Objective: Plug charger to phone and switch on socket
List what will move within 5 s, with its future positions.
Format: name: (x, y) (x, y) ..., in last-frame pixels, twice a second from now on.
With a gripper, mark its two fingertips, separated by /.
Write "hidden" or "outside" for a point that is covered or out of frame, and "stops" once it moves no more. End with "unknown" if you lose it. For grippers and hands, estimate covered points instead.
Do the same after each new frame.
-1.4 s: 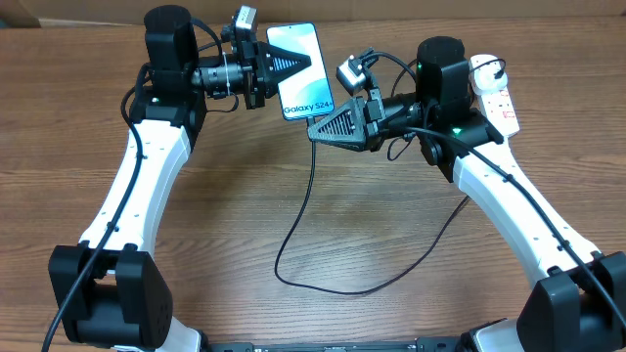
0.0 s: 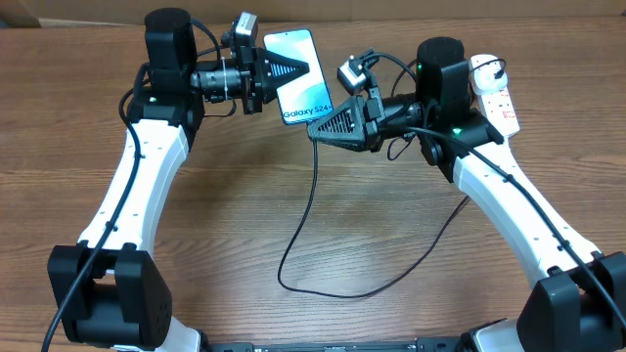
blue-screen Galaxy smartphone: (298, 76) (302, 84) (278, 93) (274, 112) (294, 119) (307, 125) (308, 134) (307, 140) (304, 143) stops
black charger cable plug: (312, 129) (313, 139) (296, 144) (291, 157) (307, 163) (318, 167) (318, 174) (317, 178) stops
robot's left gripper: (308, 73)/(308, 73) (310, 78)/(310, 78) (282, 89)/(282, 88) (271, 102)/(272, 102) (306, 119)/(306, 119) (310, 124)/(310, 124) (309, 135)/(311, 134) (305, 139)/(312, 134) (291, 145)/(308, 132) (265, 155)/(284, 139) (185, 98)/(232, 80)
robot's right gripper: (311, 131)/(312, 132) (313, 110)/(316, 120) (313, 111)/(320, 128) (343, 130)/(369, 150) (354, 133)/(383, 153) (356, 136)/(385, 155) (356, 136)/(385, 155) (356, 136)/(385, 155) (354, 136)/(388, 156) (357, 137)/(392, 156) (409, 96)/(455, 116)

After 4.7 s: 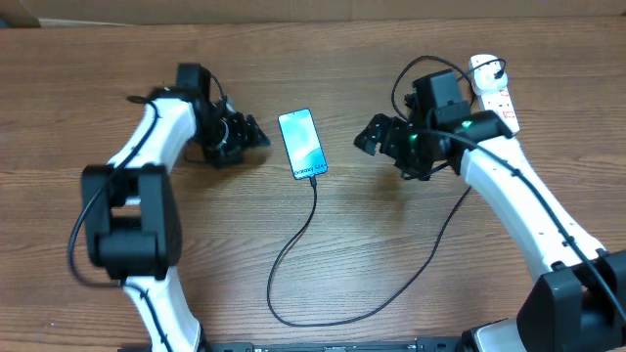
robot's left gripper: (242, 157)/(265, 142) (160, 91)/(213, 72) (161, 105)/(213, 86) stops
robot's right gripper: (360, 143)/(396, 162) (473, 66)/(522, 92) (533, 64)/(577, 90) (526, 87)/(568, 109) (516, 96)/(556, 117) (510, 95)/(549, 116) (510, 92)/(548, 114) (509, 92)/(547, 114) stops

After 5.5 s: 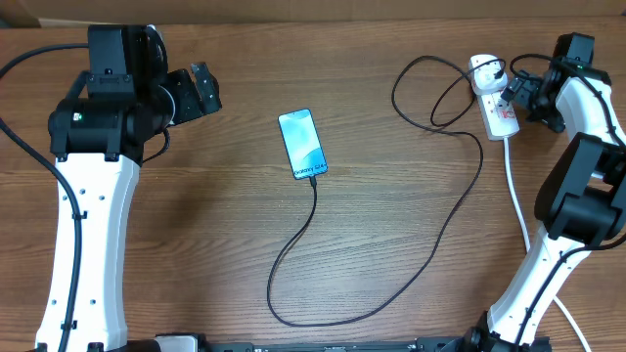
robot's right gripper: (508, 97)/(545, 119) (506, 97)/(543, 117) (499, 97)/(536, 116) (506, 95)/(542, 117) (511, 94)/(547, 117) (507, 94)/(543, 117) (507, 93)/(542, 116) (505, 94)/(540, 117) (502, 95)/(537, 118) (548, 73)/(590, 111) (497, 125)/(549, 156)

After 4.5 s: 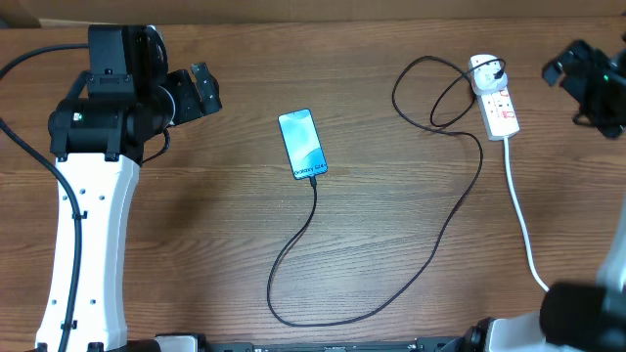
robot's left gripper: (161, 106)/(213, 87) (161, 106)/(213, 87) (161, 106)/(213, 87) (161, 106)/(213, 87) (161, 106)/(213, 87) (161, 106)/(213, 87) (161, 106)/(213, 87) (161, 106)/(213, 87) (161, 106)/(213, 87) (161, 106)/(213, 87) (162, 129)/(214, 110)
robot's right gripper: (548, 73)/(590, 111) (497, 125)/(549, 156) (471, 204)/(522, 234) (473, 192)/(524, 222) (450, 178)/(505, 172) (442, 190)/(496, 178) (440, 196)/(495, 185) (436, 202)/(489, 192) stops

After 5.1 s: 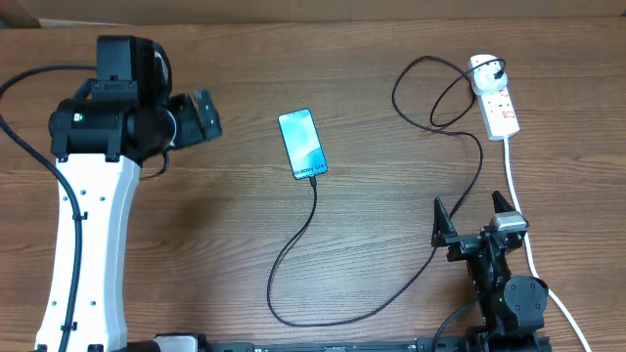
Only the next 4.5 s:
robot's left gripper: (162, 141)/(214, 122) (173, 172)/(225, 162) (188, 192)/(238, 192) (190, 201)/(240, 207) (189, 200)/(239, 208) (182, 205)/(233, 209) (178, 205)/(230, 209) (170, 207)/(223, 207) stops

